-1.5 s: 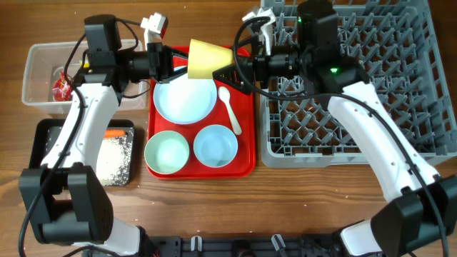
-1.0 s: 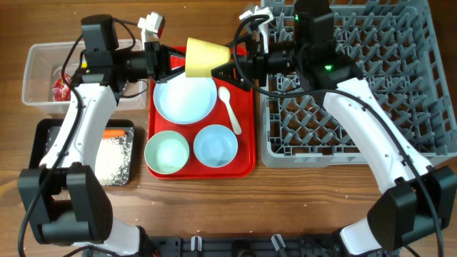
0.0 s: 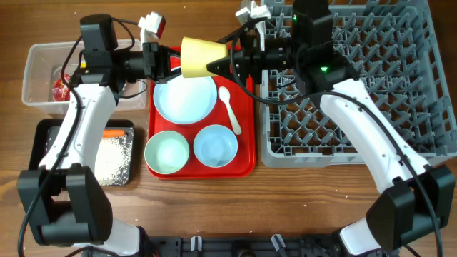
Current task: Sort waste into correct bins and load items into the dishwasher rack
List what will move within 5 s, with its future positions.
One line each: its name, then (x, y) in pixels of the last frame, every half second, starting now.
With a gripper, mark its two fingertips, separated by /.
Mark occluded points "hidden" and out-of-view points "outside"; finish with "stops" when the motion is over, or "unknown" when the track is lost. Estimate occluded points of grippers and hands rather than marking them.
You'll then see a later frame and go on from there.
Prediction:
yellow cup: (204, 58) (204, 59) (205, 60) (205, 60) (204, 58) (204, 58) (205, 58) (207, 57) (248, 45) (299, 31) (343, 37)
robot's right gripper: (208, 67)/(212, 50) (208, 69)/(212, 50) (209, 75)/(213, 57) (203, 76)/(207, 60) (202, 74)/(205, 57) (203, 74)/(206, 56) (203, 74)/(207, 53) (205, 71)/(209, 55) (229, 54)/(233, 41) (289, 26)/(310, 26) (336, 39)/(360, 43)

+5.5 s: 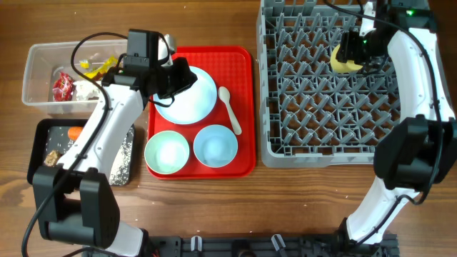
yellow cup: (346, 59) (348, 62) (347, 63) (343, 65) (340, 64) (337, 63) (336, 63) (336, 63) (336, 63) (336, 63) hidden
robot's left gripper: (195, 78)/(195, 78) (191, 80)/(191, 80) (191, 80)/(191, 80) (190, 81)/(192, 79) (190, 80)/(192, 80) (183, 75)/(183, 75) (150, 88)/(175, 79) (195, 106)/(209, 105) (170, 108)/(187, 104) (162, 98)/(178, 93) (168, 96)/(175, 94)
robot's right gripper: (338, 57)/(360, 61) (341, 62)/(363, 65) (338, 63)/(359, 66) (332, 62)/(363, 67) (327, 53)/(355, 58) (328, 38)/(359, 43) (320, 38)/(351, 44) (320, 38)/(351, 44) (320, 36)/(350, 46) (273, 68)/(301, 69) (253, 90)/(281, 87)

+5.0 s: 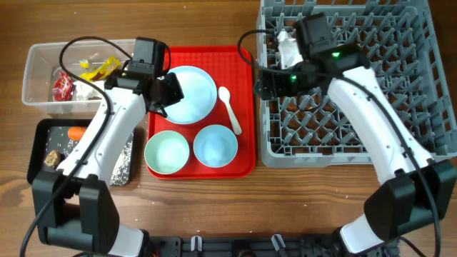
robot's left gripper: (168, 96)/(175, 94) (179, 109)/(179, 109) (161, 135)/(164, 135) (144, 151)/(150, 149) (120, 154)/(144, 138) (137, 159)/(155, 146) (149, 161)/(159, 154) (146, 157)/(159, 148) (144, 168)/(157, 160) (142, 165)/(155, 156) (149, 167)/(157, 161)
robot's right gripper: (253, 90)/(281, 87) (243, 99)/(246, 98) (246, 113)/(261, 109) (247, 114)/(271, 108) stops

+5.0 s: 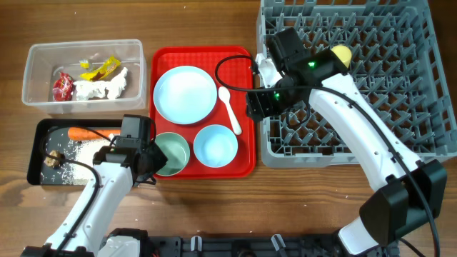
green bowl: (168, 153) (169, 154) (172, 124) (196, 120) (198, 120) (199, 120) (202, 111) (211, 91) (232, 64) (298, 14) (312, 7)
robot's left gripper: (149, 167)/(157, 161) (150, 166)/(150, 166) (152, 135)/(152, 135) (177, 127)/(177, 127) (178, 129)/(179, 129) (179, 129)/(179, 129) (180, 128)/(180, 128) (170, 118)/(189, 109) (132, 109)/(167, 91) (127, 110)/(162, 91) (126, 110)/(162, 91)
robot's right gripper: (248, 114)/(273, 106) (248, 113)/(273, 106) (236, 109)/(258, 102) (227, 110)/(246, 101) (211, 113)/(232, 100) (213, 109)/(223, 103) (218, 109)/(219, 108) (215, 101)/(215, 101) (256, 45)/(257, 45) outside (326, 1)/(326, 1)

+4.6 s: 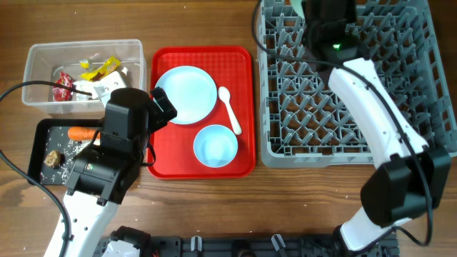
green bowl: (311, 4) (312, 7) (313, 11) (313, 15) (295, 26) (289, 36) (286, 36) (286, 37) (286, 37) (289, 44) (291, 44)
robot's right gripper: outside (326, 1)/(326, 1) (328, 1)/(328, 1) (324, 7)/(325, 7) (305, 36)/(309, 32) (288, 55)/(305, 41) (312, 18)/(312, 18) (295, 30)/(295, 30) (294, 19)/(294, 19) (291, 35)/(292, 35) (274, 74)/(286, 72)

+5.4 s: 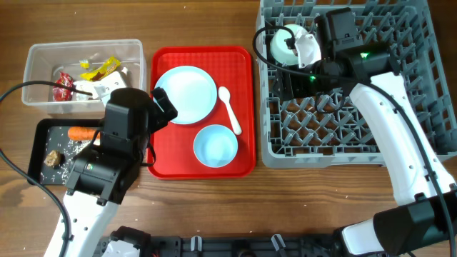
blue bowl: (216, 146) (216, 146) (217, 146) (218, 146) (218, 146) (226, 118) (227, 118) stops
robot's left gripper: (127, 110)/(162, 91) (169, 133)/(179, 128) (197, 153)/(209, 149) (196, 153)/(205, 150) (199, 153)/(199, 153) (202, 125)/(202, 125) (205, 126)/(205, 126) stops
robot's right gripper: (272, 89)/(294, 86) (274, 94)/(295, 91) (274, 95)/(296, 92) (275, 99)/(297, 96) (274, 103)/(299, 100) (264, 111)/(286, 107) (243, 119)/(257, 114) (245, 117)/(252, 114) (243, 115)/(253, 112) (248, 112)/(249, 112) (247, 107)/(247, 107)

